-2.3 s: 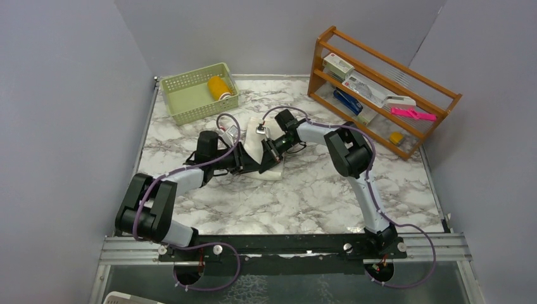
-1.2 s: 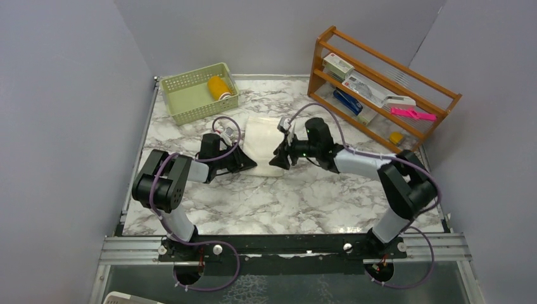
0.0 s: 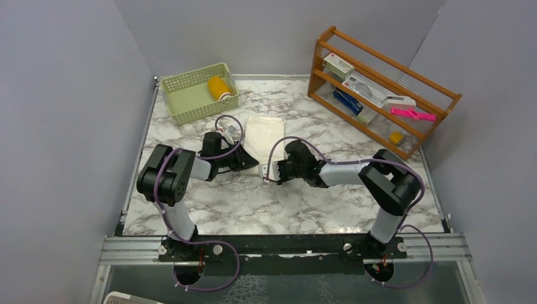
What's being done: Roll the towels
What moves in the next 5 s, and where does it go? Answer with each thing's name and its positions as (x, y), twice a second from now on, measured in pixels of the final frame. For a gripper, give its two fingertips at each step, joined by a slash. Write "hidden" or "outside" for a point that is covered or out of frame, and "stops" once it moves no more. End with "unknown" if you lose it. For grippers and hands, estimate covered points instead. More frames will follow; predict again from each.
white towel: (263, 146) (263, 149) (262, 157) (266, 159) (270, 158) (273, 156) (273, 156) (274, 156) (275, 156) (275, 156) (272, 161)
robot's left gripper: (256, 163)/(258, 162) (246, 154)/(250, 152) (236, 150)/(241, 148) (239, 156)/(244, 155) (255, 166)/(259, 166) (259, 164)/(263, 163) stops
robot's right gripper: (273, 171)/(272, 168) (270, 176)/(271, 175) (262, 185)/(262, 185) (268, 183)/(269, 183) (270, 179)/(270, 180) (270, 178)/(270, 179) (271, 178)/(272, 180) (269, 159)/(275, 153) (275, 191)/(275, 176) (274, 191)/(274, 175) (268, 183)/(268, 180)

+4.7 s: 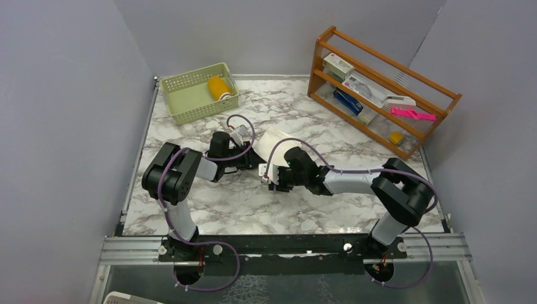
white towel: (275, 156) (268, 165) (271, 167) (277, 167) (278, 167) (279, 166) (281, 166) (282, 165) (283, 166) (284, 168) (290, 170)
robot's left gripper: (264, 164)/(266, 164) (256, 164)/(259, 163) (241, 145)/(246, 144) (249, 168)/(254, 167) (257, 169)/(262, 168) (263, 167)/(266, 166) (264, 166)/(267, 165) (264, 166)/(267, 165) (261, 164)/(266, 163) (245, 142)/(252, 140) (260, 161)/(267, 160)
robot's right gripper: (270, 186)/(270, 177) (263, 188)/(263, 185) (271, 188)/(272, 187) (280, 187)/(280, 188) (281, 186)/(281, 187) (279, 176)/(281, 178) (276, 182)/(283, 164) (278, 191)/(279, 176) (276, 186)/(277, 182) (283, 183)/(285, 182) (293, 184)/(294, 184)

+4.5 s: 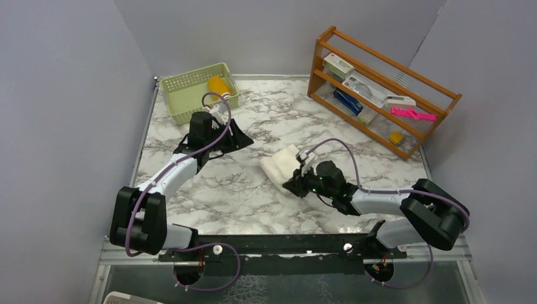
white towel: (284, 168) (290, 170) (297, 171) (300, 173) (299, 173) (298, 174) (294, 174) (276, 173) (265, 171) (261, 169) (257, 166)
robot's left gripper: (245, 143)/(252, 141) (260, 161)/(267, 160) (277, 167)/(285, 167) (281, 160)/(289, 161) (277, 166)/(287, 168) (284, 168)/(285, 168) (277, 171)/(278, 171) (257, 176)/(258, 175) (246, 177)/(247, 176) (243, 176)/(244, 176) (221, 174)/(235, 163)
robot's right gripper: (284, 183)/(286, 181) (293, 184)/(294, 185) (294, 184)/(295, 185) (293, 185)/(294, 187) (293, 188)/(293, 190) (287, 182)/(290, 185) (295, 138)/(315, 132) (280, 181)/(291, 155) (260, 204)/(263, 178) (257, 193)/(259, 184) (257, 187)/(258, 186)

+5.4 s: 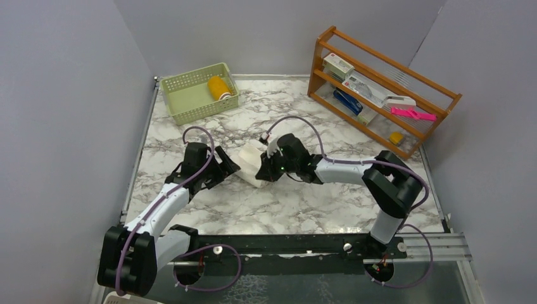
white towel: (254, 164) (255, 160) (257, 161) (256, 160) (255, 160) (254, 159) (253, 158) (255, 154) (259, 148) (261, 146) (265, 149)
robot's left gripper: (224, 178)/(239, 167) (229, 175)/(243, 165) (237, 163)/(248, 155) (243, 158)/(244, 157) (242, 158)/(243, 157) (240, 159)/(241, 158) (240, 158)/(241, 158) (233, 155)/(243, 149) (229, 150)/(243, 142) (232, 157)/(246, 147) (243, 156)/(255, 145)
robot's right gripper: (257, 176)/(258, 175) (264, 171)/(265, 171) (264, 171)/(264, 172) (263, 171)/(264, 171) (266, 157)/(272, 149) (251, 186)/(251, 169) (248, 177)/(250, 163) (246, 166)/(246, 165) (250, 153)/(251, 152) (258, 146)/(259, 146) (266, 148)/(267, 148)

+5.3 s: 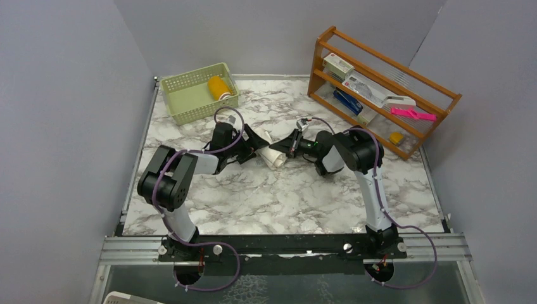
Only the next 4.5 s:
white towel: (269, 149) (268, 148) (256, 131) (225, 79) (206, 80) (206, 90) (200, 94) stops
robot's left gripper: (255, 153)/(268, 143) (261, 146)/(266, 140) (252, 122)/(256, 119) (220, 62)/(225, 60) (202, 75)/(206, 72) (201, 92)/(207, 85) (187, 100)/(200, 88) (169, 82)/(187, 71) (191, 107)/(214, 105) (198, 137)/(220, 137)
robot's right gripper: (269, 148)/(269, 148) (269, 148)/(269, 149) (285, 137)/(286, 138) (292, 141)/(295, 139) (295, 155)/(298, 153) (295, 156)/(298, 154) (296, 158)/(299, 156) (296, 150)/(305, 143) (310, 135)/(327, 134) (320, 138)/(340, 140)

